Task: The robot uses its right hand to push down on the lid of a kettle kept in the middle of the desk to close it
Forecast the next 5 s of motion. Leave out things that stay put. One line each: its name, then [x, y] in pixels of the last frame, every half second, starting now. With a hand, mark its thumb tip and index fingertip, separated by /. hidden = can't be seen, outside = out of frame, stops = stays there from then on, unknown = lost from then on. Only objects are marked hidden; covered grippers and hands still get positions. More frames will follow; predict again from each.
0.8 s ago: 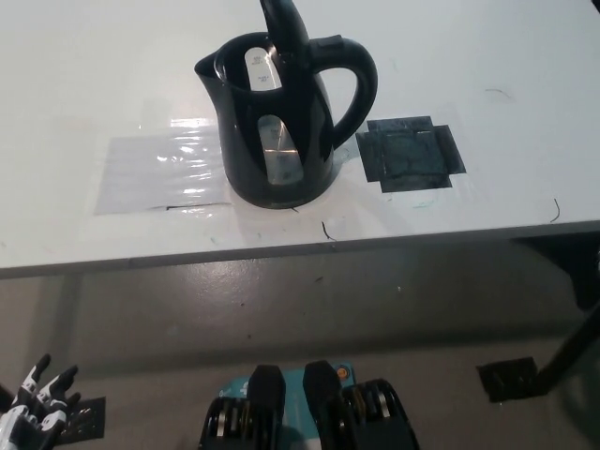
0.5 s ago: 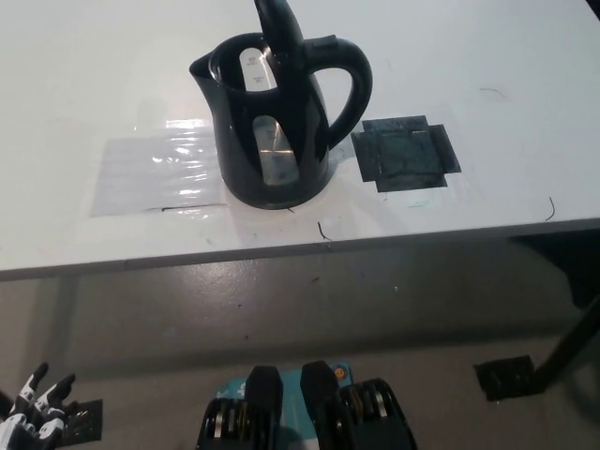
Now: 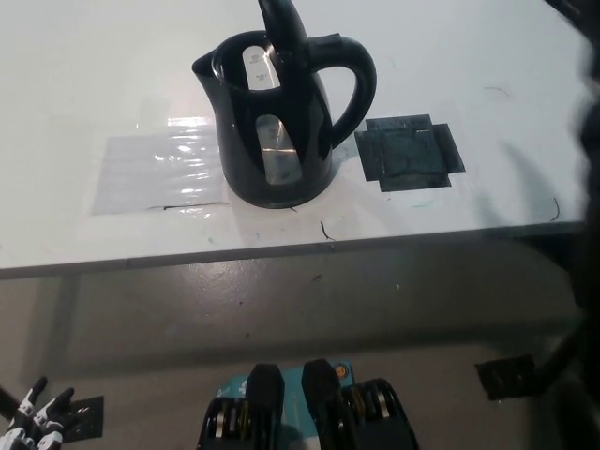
black kettle lid: [282, 19] [283, 19] [282, 19] [275, 24] [252, 48] [251, 54] [252, 58] [263, 59] [261, 53] stops
left robot hand: [44, 380]/[71, 391] [58, 389]/[85, 405] [74, 401]/[93, 429] [88, 416]/[103, 448] [94, 436]/[121, 444] [101, 413]/[128, 424] [108, 394]/[133, 407] [103, 394]/[129, 408] [89, 405]/[114, 417] [88, 408]/[108, 427] [90, 410]/[89, 436]
right robot hand: outside outside outside outside [209, 0]/[247, 0] [191, 1]/[224, 0] [183, 18]/[208, 0] [159, 62]/[186, 3] [174, 27]/[215, 0] [308, 8]/[361, 0] [459, 88]/[510, 37]

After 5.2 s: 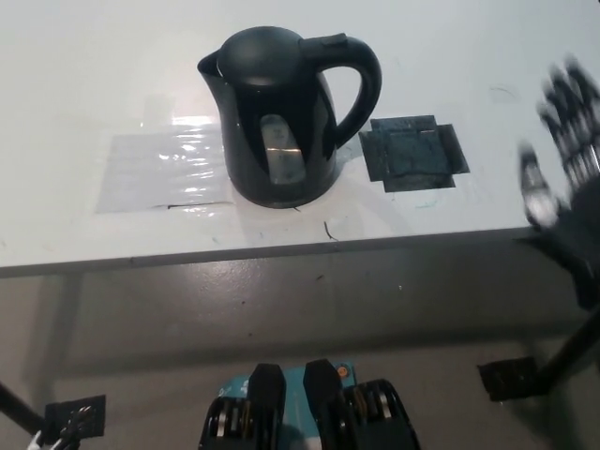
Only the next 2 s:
left robot hand: [91, 411]/[78, 439] [91, 410]/[75, 431] [54, 395]/[84, 406] [59, 389]/[87, 399] [61, 387]/[88, 397]
right robot hand: [525, 146]/[570, 61] [553, 272]/[579, 217] [576, 330]/[598, 300] [593, 302]/[598, 277] [597, 310]/[598, 286]

